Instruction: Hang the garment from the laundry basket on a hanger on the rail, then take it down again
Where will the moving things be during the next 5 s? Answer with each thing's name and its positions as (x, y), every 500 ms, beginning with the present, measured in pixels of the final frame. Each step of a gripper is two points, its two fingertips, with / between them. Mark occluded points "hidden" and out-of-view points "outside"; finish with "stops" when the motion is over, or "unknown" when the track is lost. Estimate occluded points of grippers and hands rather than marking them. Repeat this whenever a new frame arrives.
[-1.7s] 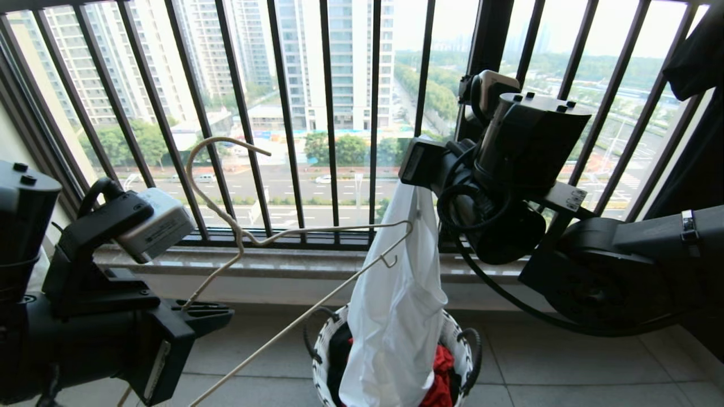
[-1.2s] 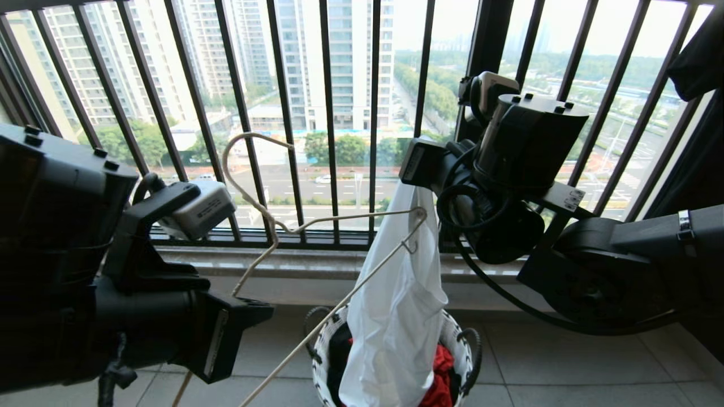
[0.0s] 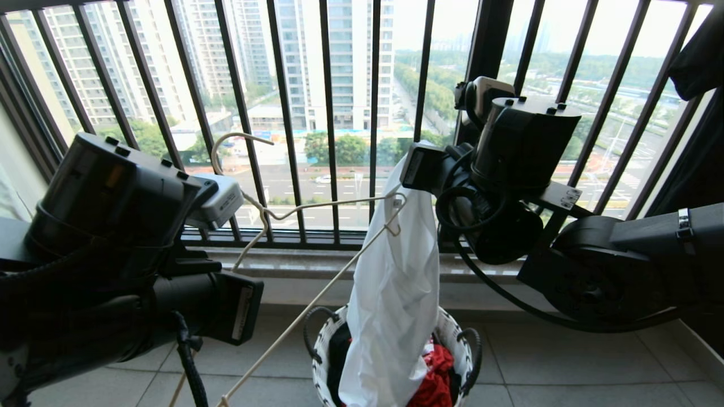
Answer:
white printed T-shirt: (391, 298) (392, 296) (391, 303) (389, 312) (387, 320) (389, 315) (391, 311) (391, 301) (390, 297) (386, 299) (379, 302)
beige wire hanger: (275, 284) (275, 285) (290, 293) (297, 306) (308, 314) (320, 315) (333, 317) (329, 310) (332, 292) (333, 276) (330, 260)
robot's left gripper: (254, 282)/(259, 283) (253, 278)/(258, 279) (270, 286)/(275, 288) (275, 306)/(279, 310) (290, 308)/(294, 311) (311, 305)/(315, 308) (321, 318)/(325, 322) (314, 318)/(318, 322) (325, 299)/(329, 302) (334, 286)/(339, 288) (337, 258)/(342, 259)
robot's right gripper: (424, 150)/(425, 151) (420, 162)/(421, 162) (409, 176)/(410, 176) (402, 190)/(403, 190) (387, 200)/(388, 200) (384, 187)/(385, 187) (387, 186)/(389, 186) (406, 173)/(407, 172) (404, 164)/(405, 163) (380, 170)/(381, 169) (356, 176)/(357, 175)

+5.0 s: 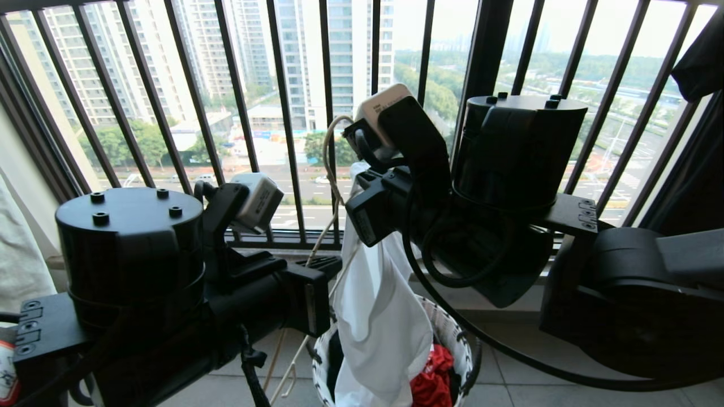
white printed T-shirt: (379, 302) (359, 297) (352, 295) (348, 293) (344, 288) (341, 283) (333, 275) (342, 267) (344, 288) (359, 300) (368, 303)
beige wire hanger: (330, 260) (323, 252) (318, 248) (317, 236) (317, 222) (315, 211) (311, 208) (314, 228) (308, 262) (313, 288) (313, 295)
robot's left gripper: (337, 258)/(342, 259) (333, 242)/(338, 243) (336, 237)/(340, 238) (335, 224)/(339, 224) (332, 210)/(336, 209) (323, 199)/(327, 198) (313, 193)/(317, 192) (309, 217)/(312, 217) (307, 266)/(309, 266) (312, 303)/(312, 305) (305, 318)/(305, 321)
robot's right gripper: (356, 176)/(357, 175) (343, 167)/(344, 166) (322, 172)/(323, 171) (317, 183)/(318, 182) (323, 183)/(329, 179) (306, 193)/(355, 161) (367, 187)/(418, 156) (459, 184)/(461, 183) (460, 200)/(461, 200) (437, 212)/(457, 183) (402, 247)/(418, 188)

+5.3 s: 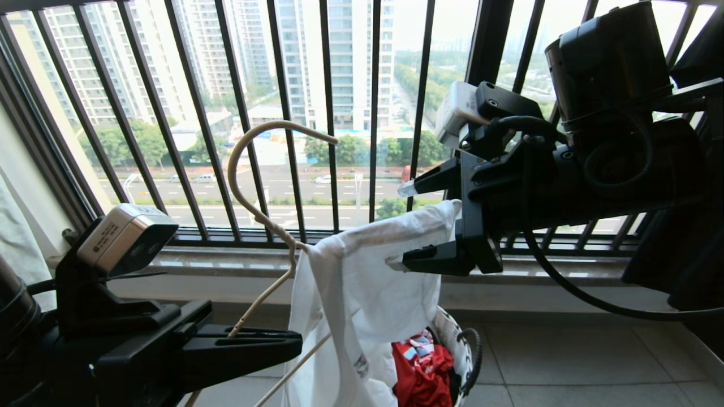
white printed T-shirt: (364, 308) (364, 308) (366, 308) (385, 310) (394, 313) (401, 316) (416, 308) (431, 294) (438, 278) (442, 276) (442, 282)
beige wire hanger: (309, 303) (306, 299) (307, 297) (312, 300) (312, 303) (307, 293) (338, 246) (377, 192) (406, 154) (423, 147) (422, 156)
robot's left gripper: (300, 337)/(300, 341) (293, 332)/(292, 337) (291, 326)/(290, 331) (289, 320)/(287, 324) (286, 316)/(284, 320) (273, 273)/(265, 297) (179, 168)/(157, 158) (132, 137)/(110, 110) (145, 161)/(143, 159) (296, 277)/(298, 277) (329, 285)/(334, 284)
robot's right gripper: (390, 264)/(402, 195) (373, 301)/(379, 216) (353, 301)/(360, 224) (360, 267)/(361, 256) (366, 268)/(367, 257) (370, 270)/(370, 261) (397, 265)/(398, 259) (420, 218)/(422, 214) (434, 180)/(437, 178) (447, 191)/(450, 189) (445, 194)/(448, 192)

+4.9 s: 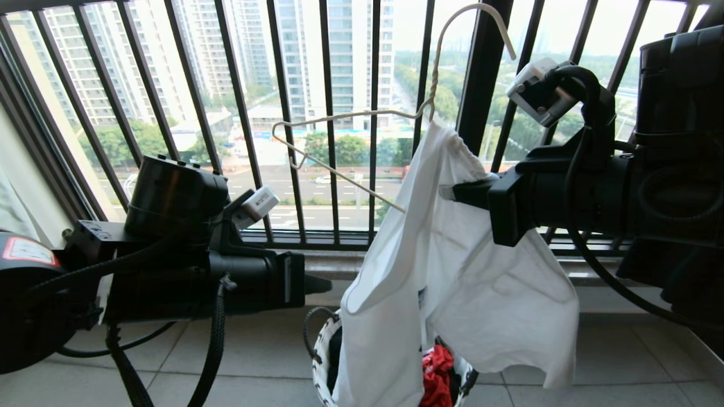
white printed T-shirt: (442, 282) (441, 284) (436, 288) (439, 289) (443, 289) (440, 288) (429, 289) (415, 294) (398, 299) (384, 304) (376, 304)
beige wire hanger: (422, 156) (420, 159) (410, 164) (409, 164) (409, 163) (411, 164) (411, 174) (402, 192) (386, 213) (375, 230) (371, 243)
robot's left gripper: (330, 283)/(332, 283) (317, 291)/(348, 286) (317, 284)/(360, 279) (314, 291)/(362, 291) (327, 289)/(342, 289) (302, 263)/(304, 262) (274, 240)/(276, 240) (242, 215)/(244, 215) (221, 197)/(223, 196) (212, 189)/(213, 189) (234, 186)/(236, 185)
robot's right gripper: (446, 193)/(449, 191) (442, 196)/(446, 193) (430, 203)/(433, 200) (431, 205)/(435, 202) (434, 204)/(438, 201) (437, 202)/(440, 199) (438, 207)/(441, 203) (428, 225)/(431, 221) (415, 238)/(418, 235) (410, 251)/(413, 248) (405, 270)/(408, 266)

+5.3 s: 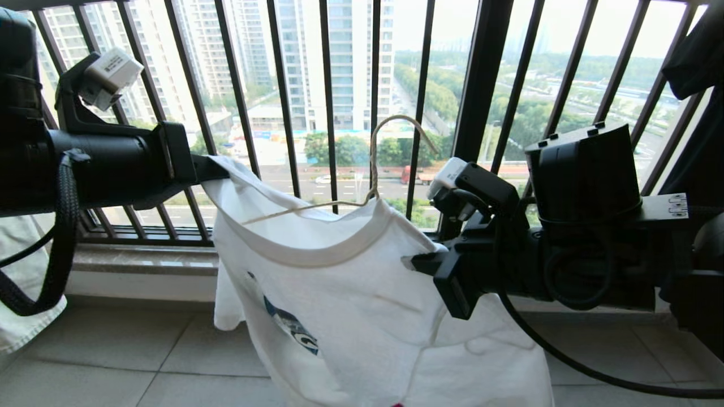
white printed T-shirt: (373, 303) (387, 286) (383, 285) (381, 280) (382, 267) (381, 266) (380, 266) (382, 264) (384, 262) (377, 259) (369, 256)
beige wire hanger: (370, 249) (389, 223) (393, 220) (392, 217) (397, 205) (397, 204) (394, 205) (396, 204) (396, 202) (385, 190) (375, 180)
robot's left gripper: (240, 168)/(242, 167) (236, 154)/(238, 153) (242, 137)/(244, 136) (258, 127)/(260, 126) (253, 117)/(255, 116) (253, 112)/(255, 111) (263, 100)/(265, 99) (302, 106)/(304, 106) (333, 115)/(335, 114) (360, 120)/(363, 119) (370, 121)/(373, 121)
robot's right gripper: (410, 261)/(412, 257) (431, 232)/(434, 229) (430, 234)/(433, 231) (424, 232)/(427, 229) (435, 218)/(437, 215) (440, 212)/(443, 210) (424, 227)/(427, 224) (429, 218)/(432, 215) (422, 217)/(425, 215) (406, 215)/(409, 213) (398, 203)/(401, 201)

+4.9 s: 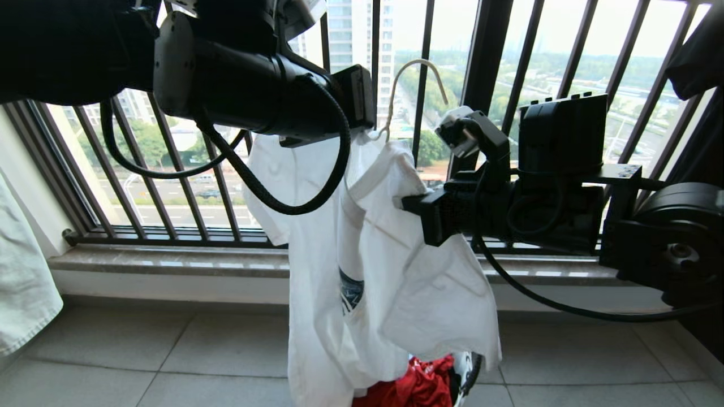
white printed T-shirt: (370, 254) (366, 263) (366, 261) (366, 258) (371, 253) (372, 252) (371, 258) (362, 269) (356, 277) (355, 279) (353, 283)
beige wire hanger: (377, 179) (366, 190) (364, 186) (367, 177) (374, 167) (378, 165) (377, 176) (369, 193) (362, 206) (359, 209) (360, 215)
robot's left gripper: (370, 122)/(373, 121) (367, 115)/(370, 114) (353, 118)/(364, 115) (327, 136)/(381, 124) (289, 144)/(368, 133) (256, 118)/(312, 114) (248, 136)/(250, 137) (224, 156)/(225, 157) (226, 128)/(241, 142) (251, 133)/(280, 154) (268, 158)/(286, 196)
robot's right gripper: (399, 203)/(402, 201) (379, 220)/(382, 218) (377, 218)/(381, 216) (384, 208)/(387, 206) (392, 200)/(395, 198) (393, 199)/(396, 197) (393, 211)/(396, 209) (387, 235)/(389, 233) (387, 246)/(389, 243) (388, 251)/(389, 248) (392, 263)/(393, 260)

